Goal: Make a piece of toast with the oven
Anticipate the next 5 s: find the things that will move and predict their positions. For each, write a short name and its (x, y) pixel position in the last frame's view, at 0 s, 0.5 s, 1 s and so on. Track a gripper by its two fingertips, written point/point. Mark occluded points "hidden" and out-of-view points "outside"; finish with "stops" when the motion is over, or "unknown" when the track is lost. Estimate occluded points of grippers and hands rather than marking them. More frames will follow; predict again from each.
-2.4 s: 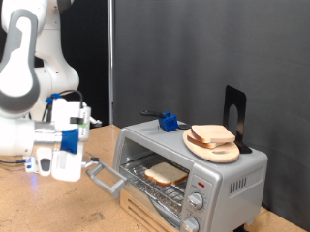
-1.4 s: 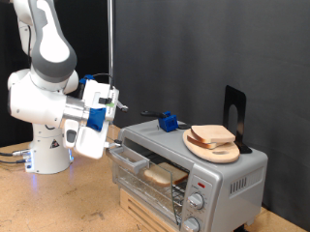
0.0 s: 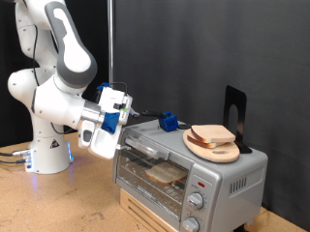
gripper: (132, 145)/(138, 119) (116, 145)/(122, 118) (105, 139)/(111, 112) (85, 145)/(94, 117) (85, 141)/(91, 112) (86, 157)/(95, 127) (94, 170)/(103, 137) (100, 184)/(110, 150) (117, 202)/(129, 168) (129, 201)/(138, 166) (151, 221)/(162, 184)

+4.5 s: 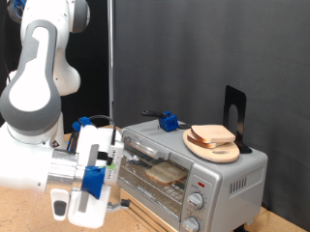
gripper: (129, 201)/(138, 166) (151, 221)/(162, 184) outside/(172, 199) outside/(165, 210) outside/(170, 220) outside/(179, 219) outside/(188, 215) outside/(193, 215) outside/(193, 218) (189, 228)/(190, 224) (189, 228)/(190, 224)

